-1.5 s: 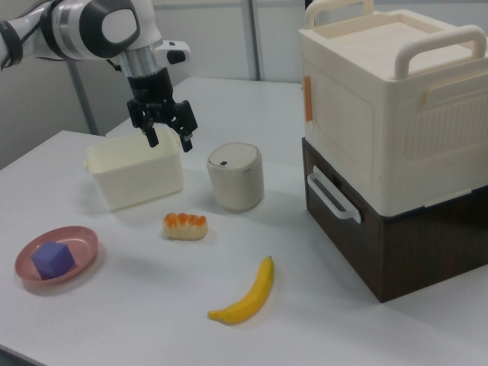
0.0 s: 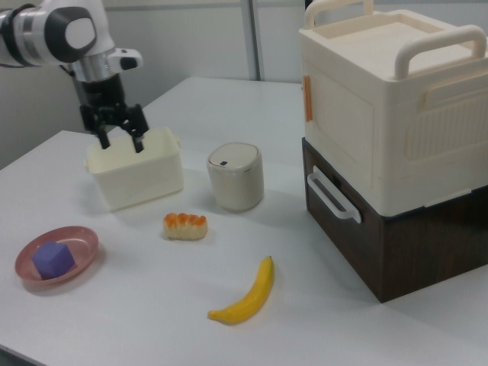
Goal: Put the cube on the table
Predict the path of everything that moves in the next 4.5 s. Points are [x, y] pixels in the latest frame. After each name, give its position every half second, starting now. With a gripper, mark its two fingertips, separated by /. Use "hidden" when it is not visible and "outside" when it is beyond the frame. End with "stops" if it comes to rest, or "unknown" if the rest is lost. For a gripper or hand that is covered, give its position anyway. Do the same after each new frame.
purple cube: [53, 260] [53, 260] [53, 260] [53, 260] [53, 259] [93, 253] [142, 245] [173, 248] [183, 252] [183, 252]
gripper: [141, 151]/[110, 148] [79, 190]/[46, 190] [70, 238]/[37, 235] [62, 251]/[30, 247] [60, 259]/[41, 256] [84, 238]/[65, 235] [164, 236]/[143, 235] [188, 231]/[156, 228] [193, 181]/[159, 177] [182, 155]/[150, 151]

